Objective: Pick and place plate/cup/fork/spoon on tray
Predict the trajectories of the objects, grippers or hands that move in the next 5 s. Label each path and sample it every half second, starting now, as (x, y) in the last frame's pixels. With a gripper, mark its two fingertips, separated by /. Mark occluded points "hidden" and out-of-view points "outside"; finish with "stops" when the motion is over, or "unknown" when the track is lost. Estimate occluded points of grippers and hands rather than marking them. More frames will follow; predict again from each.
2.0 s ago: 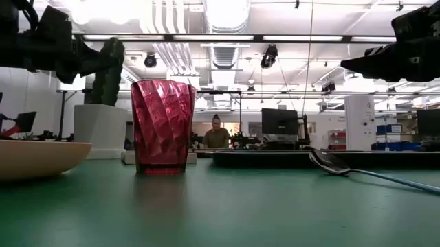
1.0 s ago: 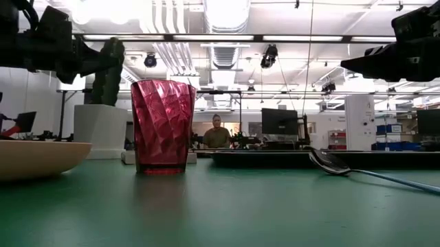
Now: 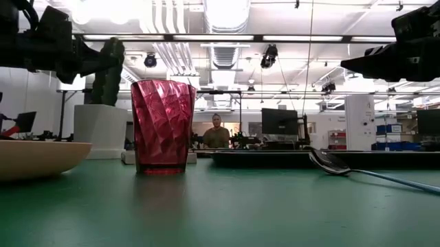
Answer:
left gripper: (119, 62)/(119, 60) (118, 61)/(118, 59) (116, 42)/(116, 40) (120, 15)/(120, 14) (131, 15)/(131, 14) (129, 3)/(129, 3) (128, 0)/(128, 0) (129, 1)/(129, 0) (132, 5)/(132, 3) (136, 12)/(136, 11) (136, 12)/(136, 11)
right gripper: (341, 64)/(341, 63) (341, 63)/(341, 62) (341, 45)/(341, 44) (333, 38)/(333, 37) (325, 40)/(325, 39) (307, 38)/(307, 36) (257, 24)/(257, 23) (246, 40)/(246, 38) (307, 78)/(308, 78) (359, 120)/(366, 121) (347, 122)/(369, 125)

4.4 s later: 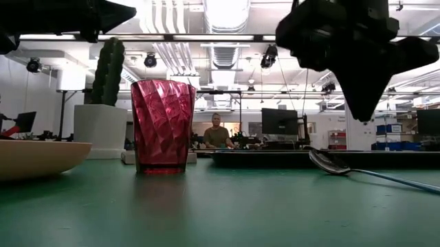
metal spoon with blue handle: (371, 173) (371, 173) (371, 173) (371, 173) (363, 172) (313, 87) (316, 102) (351, 134) (359, 144) (359, 147) hidden
right gripper: (362, 121)/(365, 121) (346, 116)/(369, 120) (348, 144)/(370, 146) (350, 173)/(371, 172) (353, 178)/(364, 178) (299, 95)/(303, 95) (306, 106)/(308, 106) (345, 138)/(348, 138) (354, 147)/(358, 147) (356, 151)/(358, 151) (352, 152)/(362, 152)

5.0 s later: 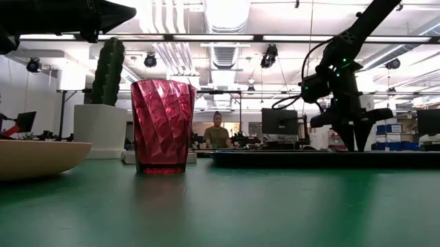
right gripper: (352, 152)/(362, 152) (332, 142)/(344, 142) (323, 150)/(328, 150) (324, 153)/(326, 153) (314, 141)/(316, 141) (325, 128)/(327, 128) (383, 137)/(384, 137) (439, 162)/(439, 162) (439, 174)/(439, 173) (439, 183)/(439, 181) (439, 173)/(439, 172)

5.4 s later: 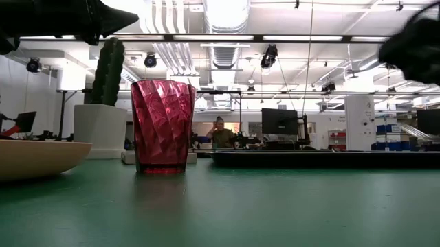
metal fork with red handle: (433, 137) (354, 102) (337, 126) (341, 140) (340, 147) (340, 152) stops
right gripper: (439, 137)/(439, 137) (333, 104)/(340, 102) (326, 129)/(333, 128) (332, 143)/(340, 142) (333, 149)/(341, 149) (334, 154)/(342, 154) (327, 148)/(338, 148) (329, 145)/(335, 146) (340, 153)/(343, 153) (335, 139)/(338, 139) (310, 97)/(312, 96)

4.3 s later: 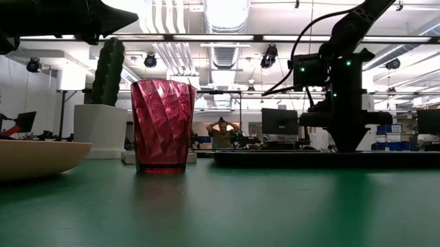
red translucent cup: (162, 126) (162, 126) (162, 126) (162, 126) (162, 126) (162, 126) (162, 126) (162, 126) (163, 125) (168, 119) (167, 122)
left gripper: (138, 18)/(138, 17) (141, 13)/(141, 12) (143, 8)/(143, 8) (146, 3)/(146, 3) (174, 6)/(173, 6) (168, 8)/(167, 8) (167, 40)/(165, 39) (167, 71)/(164, 69) (166, 81)/(163, 80) (169, 68)/(166, 67) (155, 70)/(153, 69)
right gripper: (345, 156)/(348, 156) (320, 113)/(322, 113) (295, 71)/(296, 70) (269, 29)/(270, 27) (289, 16)/(289, 15) (307, 2)/(307, 1) (307, 6)/(307, 5) (307, 10)/(307, 9) (307, 12)/(307, 10) (307, 14)/(307, 13) (307, 16)/(307, 14)

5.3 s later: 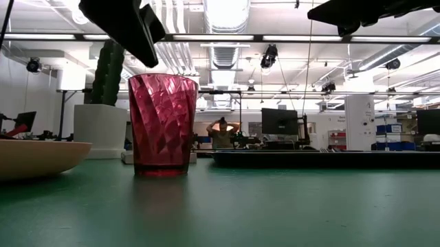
red translucent cup: (162, 123) (162, 123) (162, 123) (161, 122) (168, 102) (220, 45) (223, 87) (236, 114) (238, 129) (231, 133) (230, 134)
left gripper: (154, 66)/(153, 64) (159, 87)/(144, 81) (156, 84)/(143, 79) (152, 80)/(142, 76) (156, 80)/(152, 77) (213, 24)/(210, 23) (226, 74)/(224, 74) (241, 103)/(239, 102) (245, 120)/(243, 119) (239, 125)/(237, 124) (239, 127)/(236, 126)
right gripper: (307, 16)/(307, 14) (307, 16)/(307, 14) (308, 21)/(308, 19) (309, 25)/(309, 24) (309, 25)/(309, 24) (311, 26)/(311, 24) (318, 27)/(318, 26) stops

